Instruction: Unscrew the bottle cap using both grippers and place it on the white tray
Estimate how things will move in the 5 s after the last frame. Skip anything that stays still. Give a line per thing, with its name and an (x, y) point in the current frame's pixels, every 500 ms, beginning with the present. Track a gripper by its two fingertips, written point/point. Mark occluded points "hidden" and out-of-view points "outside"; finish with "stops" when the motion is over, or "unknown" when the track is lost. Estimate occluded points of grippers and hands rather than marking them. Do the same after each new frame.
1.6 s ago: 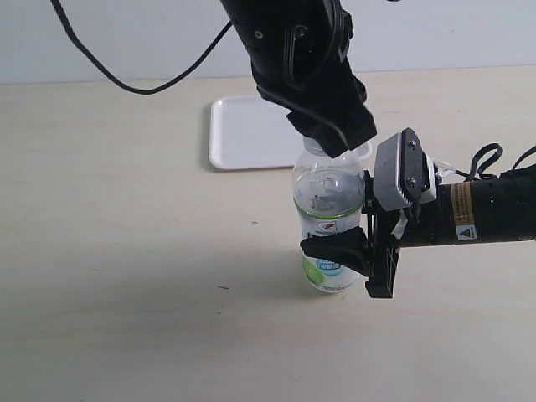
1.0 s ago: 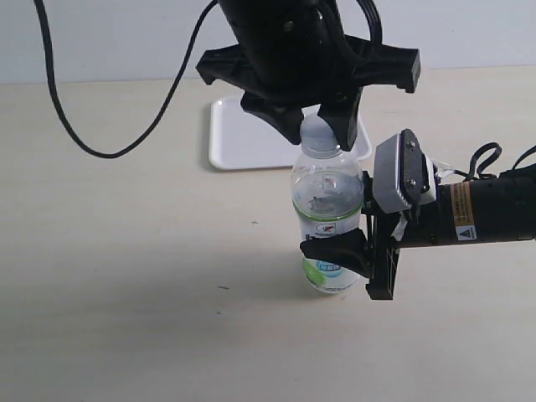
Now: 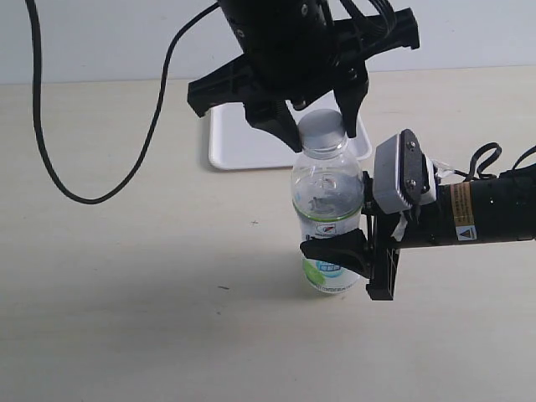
white bottle cap: (322, 128) (289, 93) (256, 58) (224, 23) (213, 73) (229, 118) (224, 134) (234, 137) (232, 145) stops
clear plastic bottle with lime label: (327, 212) (328, 210) (329, 209) (329, 207) (331, 201) stops
robot's left gripper: (300, 148)/(352, 134) (299, 152)/(347, 127) (308, 100)/(359, 73) (203, 34)/(250, 29) (198, 65)/(233, 69) (217, 117)/(244, 128) (217, 132)/(242, 141) (225, 133)/(250, 141) (225, 141)/(250, 149) (224, 143)/(250, 153) (220, 133)/(254, 145)
robot's right gripper: (303, 250)/(312, 209) (303, 251)/(312, 209) (303, 250)/(312, 209) (303, 249)/(313, 209) (303, 241)/(316, 206) stops

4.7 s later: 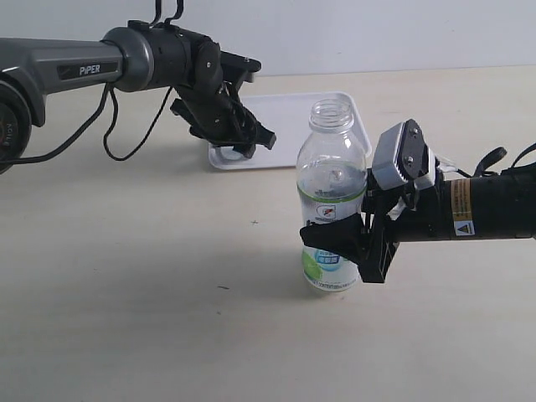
robot's left gripper: (222, 142)/(253, 154) (220, 117)/(255, 130) (214, 101)/(251, 113) (212, 83)/(218, 85) (192, 90)/(193, 90) (101, 117)/(102, 117) outside outside outside outside outside
robot's right gripper: (303, 239)/(317, 205) (302, 240)/(318, 205) (314, 262)/(334, 208) (338, 230)/(371, 192) (341, 195)/(376, 167) (348, 203)/(385, 173) stops

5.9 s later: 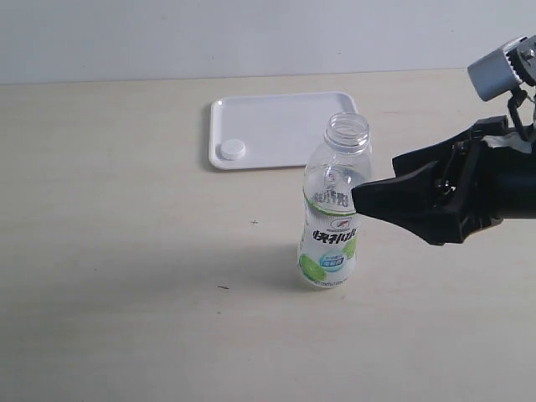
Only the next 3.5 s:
robot's right gripper: (350, 197)/(388, 167) (400, 176)/(451, 135) outside outside outside outside outside outside

